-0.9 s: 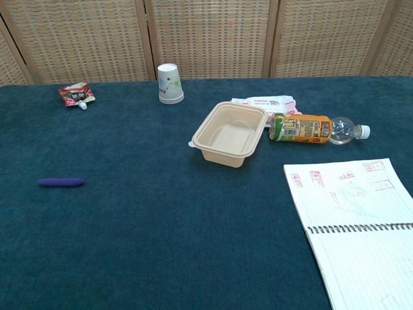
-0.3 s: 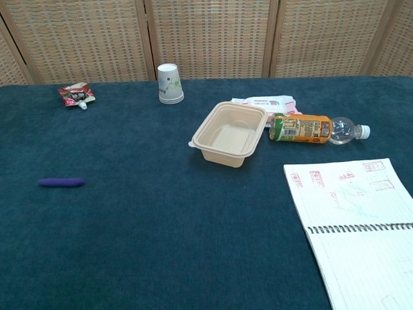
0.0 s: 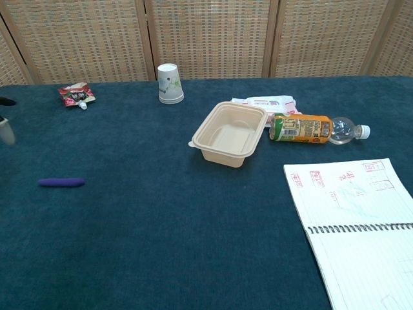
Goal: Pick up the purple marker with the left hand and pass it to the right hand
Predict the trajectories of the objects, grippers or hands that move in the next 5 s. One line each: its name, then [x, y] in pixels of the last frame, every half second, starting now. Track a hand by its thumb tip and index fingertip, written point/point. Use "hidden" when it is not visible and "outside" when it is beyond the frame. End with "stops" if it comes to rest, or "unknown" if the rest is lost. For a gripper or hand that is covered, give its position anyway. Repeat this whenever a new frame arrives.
purple marker-shaped clay stick: [61, 182] [61, 182] [61, 182] [61, 182] [62, 183] [63, 183] [64, 170] [101, 114] [176, 82] [234, 89] [260, 100]
left robot hand: [0, 163]/[12, 143] [36, 180]/[45, 165] [40, 185]/[46, 174] [45, 187]/[50, 177] [47, 187]/[52, 179] [48, 187]/[52, 180] [49, 175]/[52, 168] [92, 130]/[92, 119] [166, 104]/[165, 92] [220, 107]/[220, 98] [244, 116]/[244, 108]
right robot hand: outside outside outside outside outside outside outside outside [412, 75]/[403, 48] [378, 83]/[365, 58] [340, 92]/[326, 70]

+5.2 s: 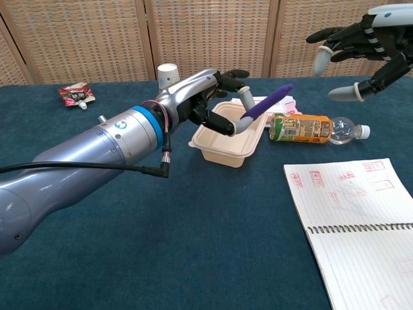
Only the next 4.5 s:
purple marker-shaped clay stick: [267, 103] [273, 103] [273, 102] [273, 105] [271, 105] [270, 105] [271, 103] [270, 99] [292, 93] [327, 89]
left robot hand: [251, 119]/[251, 110] [257, 118]/[257, 110] [257, 118]/[257, 110] [257, 120]/[257, 112] [257, 121]/[257, 113] [257, 121]/[257, 113] [255, 118]/[255, 111] [252, 115]/[252, 108] [213, 98]/[217, 96] [161, 79]/[171, 85]
right robot hand: [330, 95]/[317, 74] [312, 102]/[300, 85] [301, 101]/[292, 87] [292, 98]/[284, 88] [289, 97]/[280, 87] [286, 94]/[278, 87] [287, 88]/[279, 86] [290, 82]/[282, 81] [315, 70]/[307, 69] [348, 57]/[340, 57]

